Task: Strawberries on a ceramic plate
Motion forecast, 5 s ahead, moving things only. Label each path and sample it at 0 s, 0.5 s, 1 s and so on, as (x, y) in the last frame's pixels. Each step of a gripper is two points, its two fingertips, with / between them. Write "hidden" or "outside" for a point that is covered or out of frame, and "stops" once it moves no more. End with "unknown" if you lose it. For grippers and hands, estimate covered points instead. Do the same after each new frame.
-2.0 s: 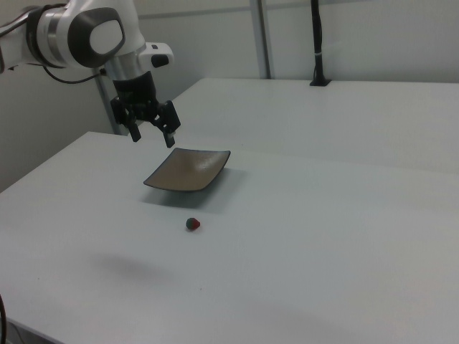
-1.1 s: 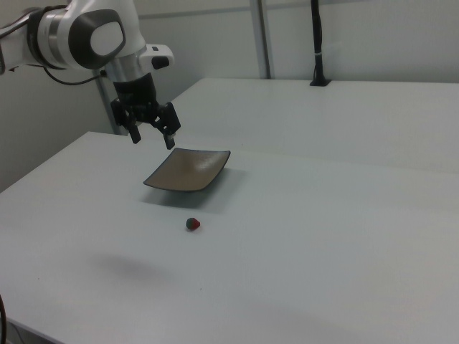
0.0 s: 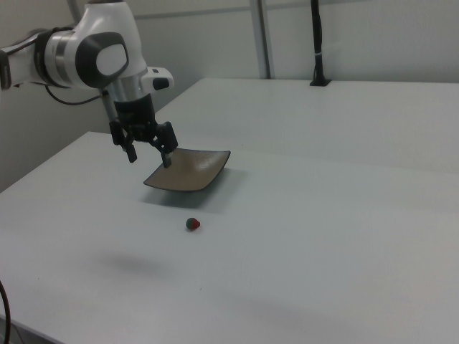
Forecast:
red strawberry: (193, 224) (193, 224) (193, 224) (193, 224) (193, 224) (193, 224) (193, 224) (192, 222) (185, 201) (179, 179) (169, 157)
gripper: (167, 166)/(136, 161) (173, 175)/(142, 171) (183, 187)/(153, 183) (188, 198)/(158, 194) (191, 206)/(162, 202) (198, 215)/(169, 212) (204, 226)/(178, 225) (198, 228)/(188, 228) (200, 220)/(190, 220) (187, 186)/(176, 185) (173, 157)/(162, 156)

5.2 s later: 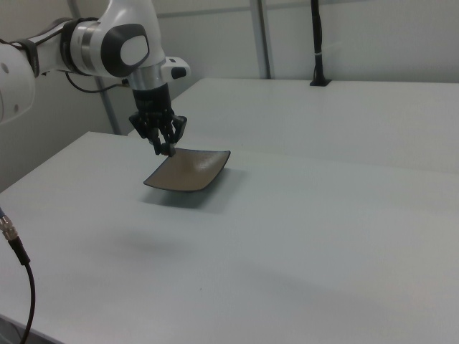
red strawberry: (166, 149) (171, 141) (176, 145) (182, 157) (187, 168) (189, 173) stops
gripper: (172, 155)/(161, 154) (174, 144)/(164, 142) (182, 147)/(172, 145) (187, 160)/(178, 158) (189, 169)/(178, 167) (195, 157)/(169, 153) (185, 141)/(156, 136) (177, 132)/(145, 126) (168, 140)/(135, 134) stops

